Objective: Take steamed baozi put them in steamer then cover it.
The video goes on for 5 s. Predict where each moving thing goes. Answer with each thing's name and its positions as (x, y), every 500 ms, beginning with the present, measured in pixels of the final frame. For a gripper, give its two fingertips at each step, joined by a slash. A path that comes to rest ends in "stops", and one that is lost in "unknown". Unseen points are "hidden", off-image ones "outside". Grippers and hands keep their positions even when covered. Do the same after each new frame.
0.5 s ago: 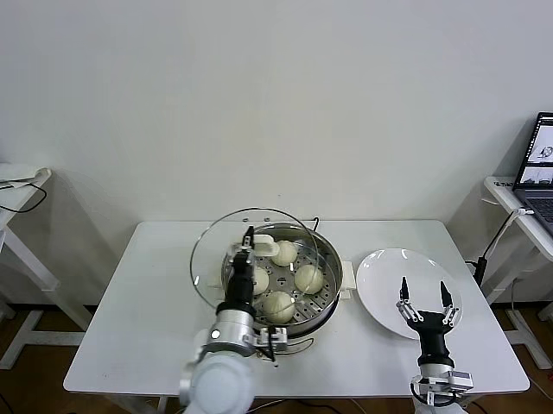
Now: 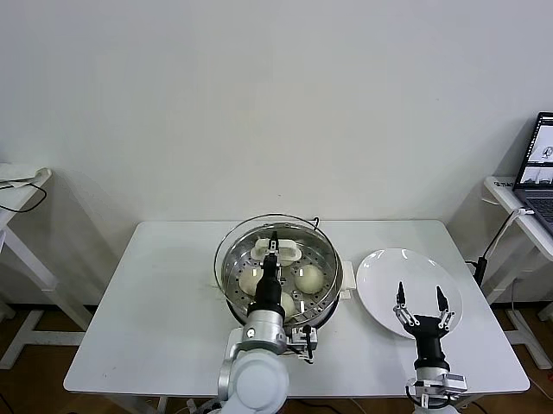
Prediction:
robot's left gripper: (274, 231)/(274, 235) (281, 236)/(281, 239) (284, 236)/(284, 239) (284, 236)/(284, 239) (284, 239)/(283, 242) (283, 241)/(283, 244) (281, 239)/(281, 248) (274, 238)/(276, 260) (246, 243)/(261, 267) (192, 255)/(229, 273) (170, 268)/(211, 279)
robot's right gripper: (441, 287)/(405, 283) (441, 289)/(404, 284) (440, 288)/(403, 284) (437, 286)/(401, 282) (437, 285)/(401, 282) (436, 285)/(400, 281) (435, 284)/(399, 281) (436, 283)/(399, 281) (438, 282)/(401, 280) (440, 277)/(403, 276) (440, 275)/(401, 274)

